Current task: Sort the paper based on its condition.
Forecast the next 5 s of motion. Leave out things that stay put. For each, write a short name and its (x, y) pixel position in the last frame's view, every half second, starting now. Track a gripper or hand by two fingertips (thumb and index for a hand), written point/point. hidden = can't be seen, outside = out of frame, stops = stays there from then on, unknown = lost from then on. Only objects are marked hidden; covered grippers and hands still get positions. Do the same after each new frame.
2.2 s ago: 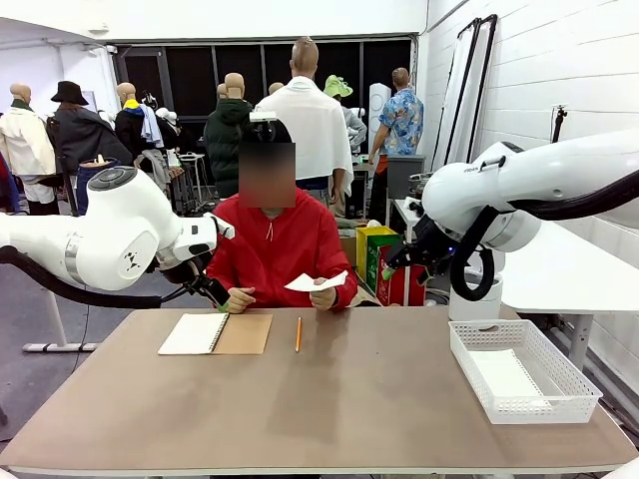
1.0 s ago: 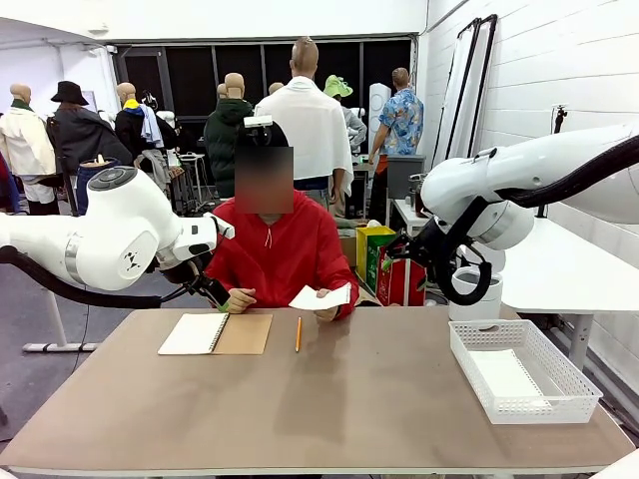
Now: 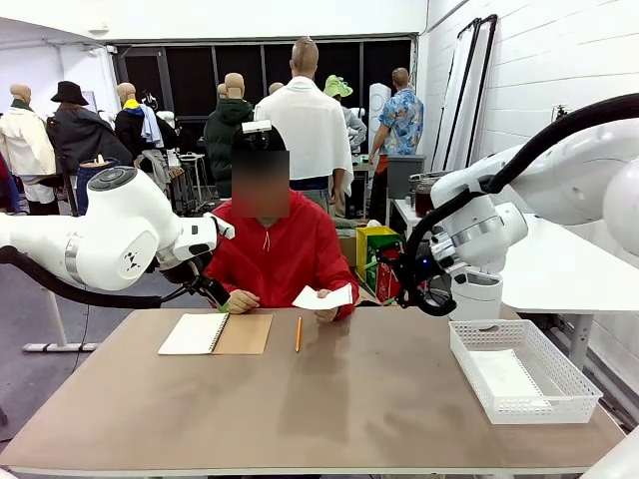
white sheet of paper: (323, 297) (324, 297) (326, 297) (326, 296) (327, 296) (326, 295) (325, 295) (331, 298) (380, 314) (412, 317) (429, 320)
right gripper: (363, 268)/(382, 305) (362, 269)/(381, 306) (354, 275)/(372, 311) (343, 280)/(359, 316) (339, 284)/(350, 311) (338, 289)/(344, 303) (337, 289)/(340, 296) (345, 289)/(347, 292) (387, 298)/(389, 298) (417, 301)/(419, 300) (434, 305)/(436, 302)
hand on the left: (259, 298)/(257, 304) (259, 300)/(257, 305) (259, 301)/(257, 306) (259, 301)/(257, 306) (259, 301)/(257, 306) (259, 301)/(257, 306) (259, 301)/(257, 306) (259, 301)/(257, 306) (259, 289)/(258, 295) (253, 276)/(254, 284) (241, 286)/(239, 295)
hand on the right: (318, 295)/(316, 303) (319, 295)/(316, 303) (319, 295)/(316, 302) (319, 295)/(316, 302) (320, 295)/(316, 302) (320, 292)/(314, 301) (319, 289)/(313, 299) (315, 290)/(308, 302) (299, 305)/(297, 318) (283, 311)/(277, 323) (252, 303)/(245, 312)

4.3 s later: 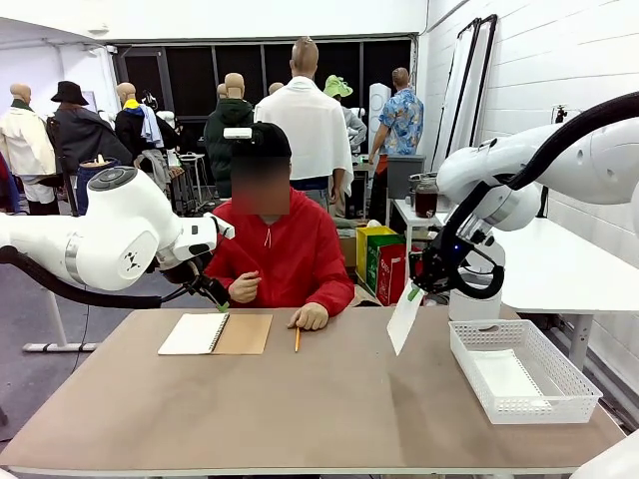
white sheet of paper: (404, 316) (422, 319) (440, 322) (465, 317) (484, 325) (487, 339) (492, 351) (498, 362) (505, 370) (515, 371) (513, 372)
right gripper: (409, 299)/(411, 298) (427, 303)/(429, 301) (445, 307)/(447, 304) (469, 302)/(471, 299) (489, 312)/(491, 309) (491, 325)/(493, 322) (493, 340)/(497, 337) (497, 355)/(502, 352) (499, 367)/(512, 364) (493, 362)/(535, 360) (491, 353)/(536, 351)
hand on the left: (258, 272)/(260, 279) (246, 282)/(245, 291) (234, 292)/(230, 302) (225, 287)/(220, 301) (224, 287)/(219, 301) outside outside outside outside outside outside
hand on the right: (296, 314)/(290, 327) (265, 306)/(258, 317) (234, 299)/(225, 306) (220, 291)/(212, 299) (220, 292)/(212, 301) outside outside outside outside outside outside

